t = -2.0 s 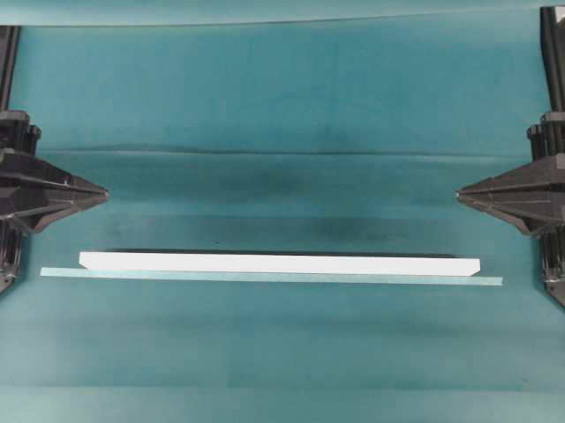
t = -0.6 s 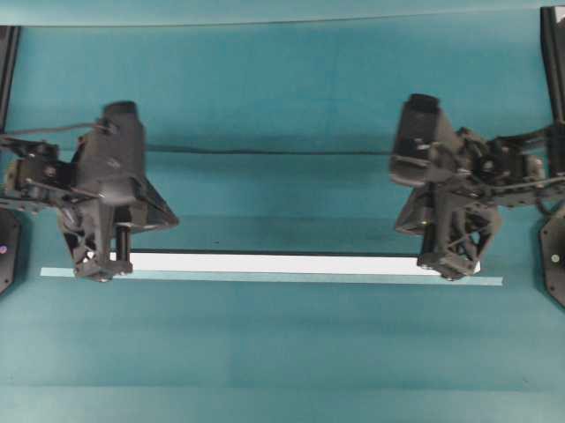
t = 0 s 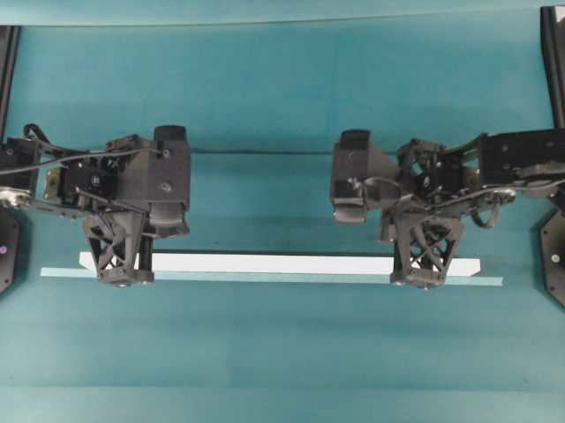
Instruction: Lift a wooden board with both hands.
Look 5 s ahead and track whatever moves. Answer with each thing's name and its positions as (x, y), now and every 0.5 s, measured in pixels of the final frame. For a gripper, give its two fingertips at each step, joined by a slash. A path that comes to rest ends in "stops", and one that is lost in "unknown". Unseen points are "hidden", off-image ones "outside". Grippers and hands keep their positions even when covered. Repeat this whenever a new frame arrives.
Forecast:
long white wooden board: (280, 263) (280, 263) (280, 263) (280, 263) (280, 263) (280, 263) (280, 263) (276, 260) (274, 252) (274, 229) (274, 206)
robot's left gripper: (191, 228)/(191, 228) (187, 206)/(185, 268) (180, 218)/(179, 280) (186, 227)/(186, 285) (190, 232)/(190, 288) (192, 233)/(192, 288) (192, 257)/(191, 267) (193, 256)/(192, 267) (179, 242)/(179, 253) (171, 216)/(171, 228) (168, 193)/(169, 207)
robot's right gripper: (378, 238)/(379, 232) (374, 273)/(376, 210) (366, 285)/(367, 225) (359, 289)/(360, 231) (362, 293)/(363, 238) (362, 293)/(363, 239) (362, 273)/(362, 259) (363, 273)/(363, 258) (363, 258)/(364, 242) (373, 237)/(374, 220) (380, 221)/(381, 203)

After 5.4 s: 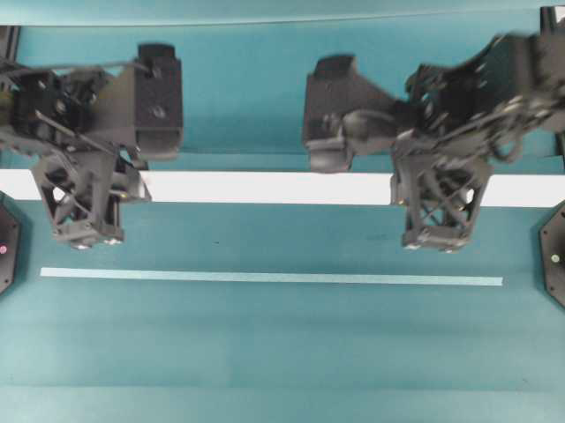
long white wooden board: (275, 188) (275, 171) (275, 154) (278, 164) (279, 184) (279, 206) (280, 227) (278, 239) (278, 250) (279, 258) (280, 263)
robot's left gripper: (160, 175)/(161, 189) (146, 147)/(147, 163) (152, 140)/(154, 156) (157, 144)/(158, 160) (170, 183)/(171, 196) (178, 205)/(179, 217) (177, 220)/(177, 231) (179, 231)/(180, 242) (178, 242)/(179, 253) (181, 250)/(182, 260) (181, 251)/(183, 261)
robot's right gripper: (393, 198)/(394, 179) (394, 179)/(395, 158) (399, 166)/(400, 144) (401, 171)/(402, 150) (382, 199)/(383, 181) (377, 218)/(378, 201) (377, 235)/(377, 220) (370, 249)/(370, 234) (367, 261)/(366, 247) (369, 268)/(369, 254) (368, 274)/(368, 260)

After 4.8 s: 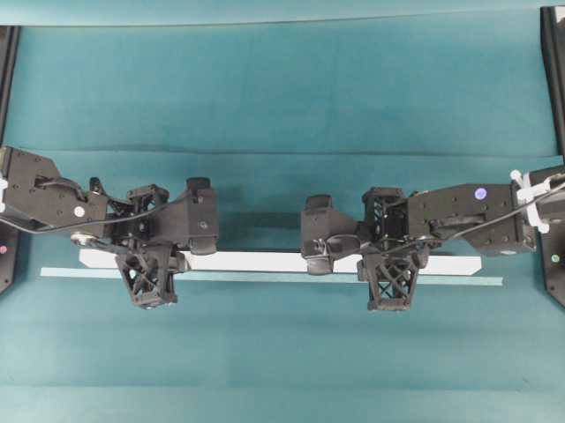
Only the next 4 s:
robot's left gripper: (181, 250)/(182, 261) (182, 251)/(183, 262) (184, 252)/(185, 262) (183, 253)/(185, 267) (177, 234)/(183, 287) (187, 215)/(188, 276) (168, 188)/(164, 258) (149, 166)/(141, 244) (151, 158)/(142, 239)
robot's right gripper: (369, 273)/(368, 258) (368, 275)/(367, 261) (360, 275)/(359, 261) (364, 289)/(363, 250) (363, 297)/(362, 243) (348, 263)/(352, 204) (354, 240)/(359, 174) (380, 229)/(383, 160) (384, 223)/(386, 149)

